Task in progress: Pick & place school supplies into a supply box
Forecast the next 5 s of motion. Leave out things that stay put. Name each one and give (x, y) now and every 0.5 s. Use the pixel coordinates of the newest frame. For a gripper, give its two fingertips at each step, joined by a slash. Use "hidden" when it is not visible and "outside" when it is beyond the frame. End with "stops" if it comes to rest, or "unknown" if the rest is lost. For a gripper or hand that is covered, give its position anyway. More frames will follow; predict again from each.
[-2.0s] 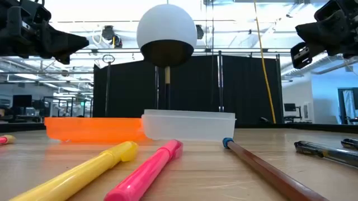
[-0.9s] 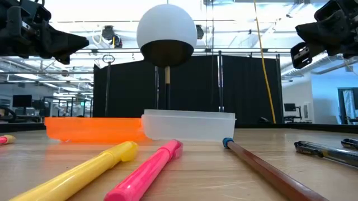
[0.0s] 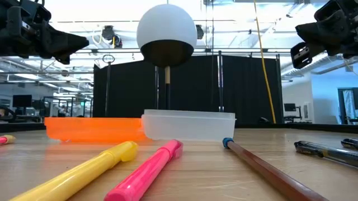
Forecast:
robot's left gripper: (88, 41)/(86, 39) (88, 41)/(86, 39) (88, 41)/(86, 39) (88, 41)/(86, 39) (88, 41)/(85, 38) (88, 52)/(87, 49) (74, 59)/(74, 59) outside outside outside outside
robot's right gripper: (297, 32)/(297, 32) (297, 32)/(297, 32) (297, 32)/(297, 32) (297, 32)/(297, 32) (297, 26)/(297, 26) (297, 26)/(297, 26) (297, 28)/(297, 28) (297, 28)/(297, 28) (297, 23)/(297, 23) stops

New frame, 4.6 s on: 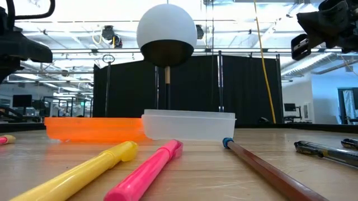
grey pen: hidden hidden hidden hidden (27, 61) (115, 55) (186, 92) hidden hidden hidden hidden
robot's left gripper: outside outside outside outside (22, 81)/(29, 80) (142, 59)/(147, 56) (196, 98)/(200, 96) (190, 130)/(195, 130) (184, 110)/(201, 105) outside (119, 14)/(119, 14)

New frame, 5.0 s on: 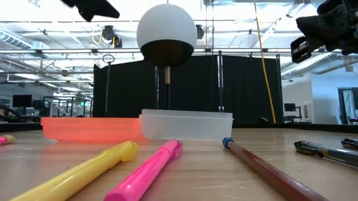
robot's left gripper: (119, 14)/(119, 14) (96, 29)/(96, 29) (86, 51)/(86, 51) (96, 57)/(96, 57) (94, 17)/(93, 16) (96, 25)/(95, 25) (95, 24)/(95, 24) (96, 24)/(95, 24) (96, 27)/(96, 26) (96, 29)/(96, 28) (97, 31)/(96, 30)
robot's right gripper: (297, 25)/(297, 25) (297, 29)/(297, 29) (285, 37)/(285, 37) (269, 20)/(269, 20) outside outside outside outside outside outside (331, 68)/(333, 69)

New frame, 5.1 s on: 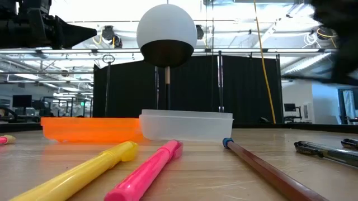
dark pen: (331, 80) (209, 57) (190, 108) hidden hidden hidden hidden hidden hidden hidden hidden
robot's left gripper: (97, 31)/(96, 30) (97, 30)/(96, 30) (97, 30)/(96, 30) (97, 30)/(96, 30) (97, 30)/(96, 30) (97, 30)/(96, 30) (100, 42)/(100, 42) (97, 78)/(97, 77) (90, 88)/(90, 87) (78, 73)/(78, 73) (16, 89)/(17, 89)
robot's right gripper: (301, 56)/(303, 57) (203, 47)/(204, 48) (194, 94)/(196, 95) (190, 95)/(196, 100) (191, 50)/(195, 56) (221, 22)/(221, 22) (250, 33)/(250, 33) (262, 46)/(262, 46) (272, 38)/(272, 38) (277, 35)/(277, 35) (282, 33)/(282, 33)

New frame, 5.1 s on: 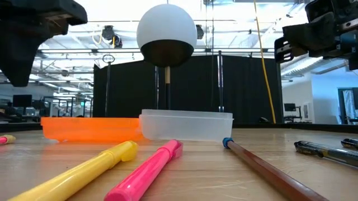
pink marker with tan end: (4, 140) (4, 140) (3, 140) (3, 140) (4, 126) (35, 70) (147, 65) (186, 101) hidden hidden hidden
robot's left gripper: (17, 89)/(18, 89) outside/(16, 121) outside/(19, 130) outside/(12, 154) outside (76, 63)/(78, 62) (187, 54)/(188, 53) (196, 103)/(197, 103) (193, 122)/(198, 120) (184, 56)/(191, 52) (146, 21)/(146, 21)

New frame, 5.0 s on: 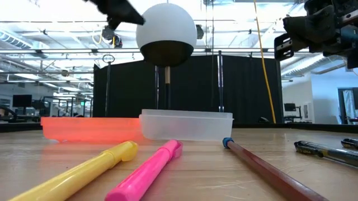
robot's left gripper: (146, 21)/(146, 21) (112, 53)/(112, 52) (108, 62)/(108, 62) (113, 57)/(113, 57) (113, 59)/(113, 58) (113, 58)/(113, 58) (113, 59)/(113, 59) (113, 60)/(113, 60) stops
robot's right gripper: (283, 24)/(283, 24) (283, 22)/(283, 22) (267, 33)/(267, 33) (253, 21)/(253, 21) outside (345, 48)/(345, 48) outside (354, 86)/outside (352, 124)/outside outside outside

